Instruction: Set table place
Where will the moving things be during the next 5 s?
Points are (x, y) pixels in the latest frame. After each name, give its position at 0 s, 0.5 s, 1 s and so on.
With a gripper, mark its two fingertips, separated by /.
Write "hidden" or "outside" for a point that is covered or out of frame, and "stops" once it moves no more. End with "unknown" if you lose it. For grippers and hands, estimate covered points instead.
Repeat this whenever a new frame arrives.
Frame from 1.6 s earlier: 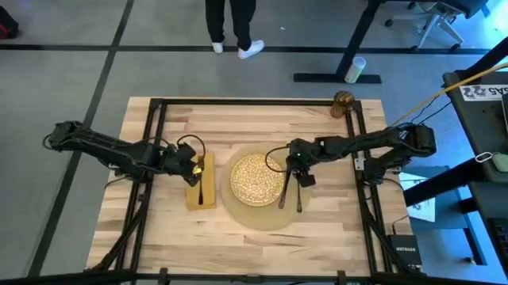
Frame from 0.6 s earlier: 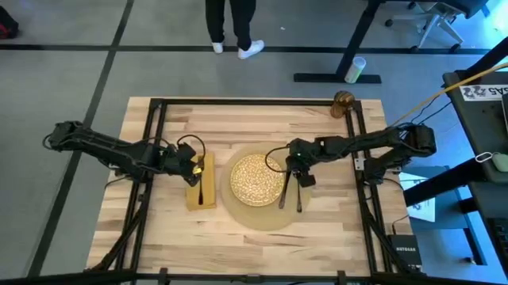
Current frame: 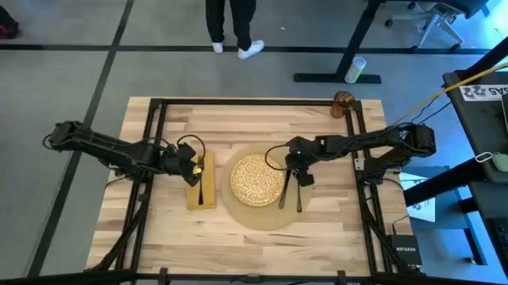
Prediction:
right gripper: (296, 176)/(294, 171) (293, 180)/(291, 176) (290, 184)/(288, 180) (287, 188)/(285, 184) (284, 191)/(283, 188) (284, 191)/(283, 188) (285, 191)/(285, 188) (288, 191)/(287, 188) (291, 190)/(290, 187) (294, 190)/(293, 187) (302, 182)/(301, 178)

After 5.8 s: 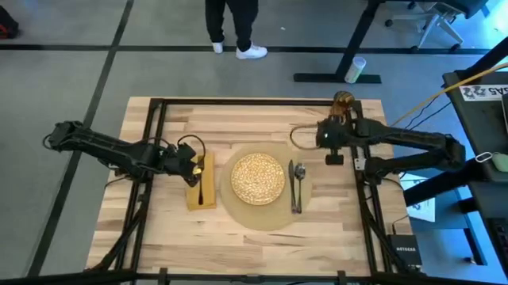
right gripper: (329, 148)/(328, 144) (331, 138)/(332, 131) (334, 127)/(337, 118) (336, 119)/(341, 106) (336, 120)/(342, 104) (335, 121)/(343, 102) (335, 120)/(344, 101) (334, 118)/(345, 100) (334, 116)/(346, 99) stops

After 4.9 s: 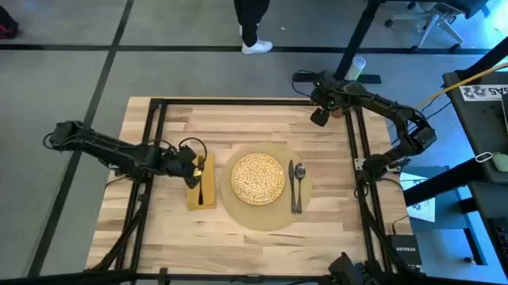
amber drinking glass: (342, 104) (343, 104) (343, 103) (339, 103) (328, 110) (315, 123) (306, 133) (303, 137) stops
right gripper: (333, 113)/(348, 98) (336, 114)/(349, 97) (337, 113)/(349, 95) (334, 113)/(344, 94) (325, 120)/(332, 101) (314, 133)/(317, 113) (306, 144)/(306, 124) (304, 147)/(303, 127) (303, 149)/(302, 128) stops

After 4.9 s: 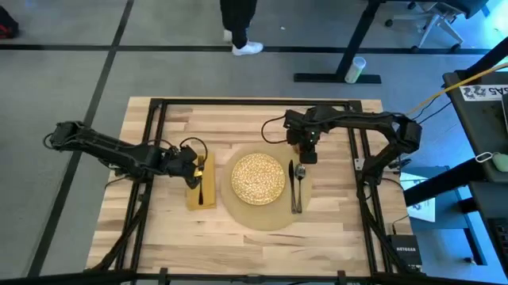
left gripper: (201, 177)/(201, 172) (202, 179)/(202, 175) (202, 181)/(203, 178) (196, 184)/(197, 181) (192, 181)/(193, 179) (196, 182)/(197, 180) (199, 182)/(200, 180) (200, 186)/(200, 184) (200, 193)/(200, 190) (201, 195)/(202, 193) (202, 197)/(203, 195)
right gripper: (303, 152)/(302, 125) (303, 150)/(300, 124) (302, 148)/(299, 122) (302, 157)/(296, 133) (301, 170)/(294, 151) stops

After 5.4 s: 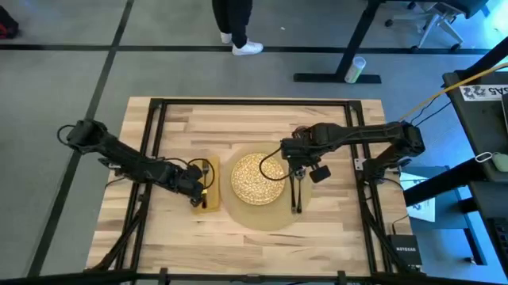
left gripper: (203, 199)/(204, 196) (201, 196)/(202, 193) (198, 192)/(199, 190) (201, 186)/(201, 184) (202, 190)/(202, 189) (206, 176)/(206, 175) (207, 168)/(207, 167) (206, 163)/(206, 162) (203, 161)/(203, 159) (198, 158)/(198, 157) (198, 156)/(198, 155)
right gripper: (302, 169)/(296, 151) (304, 169)/(298, 154) (305, 169)/(301, 158) (306, 169)/(305, 165) (304, 171)/(304, 168) (305, 165)/(305, 164) (316, 154)/(316, 153) (315, 155)/(315, 153) (312, 158)/(312, 156) stops

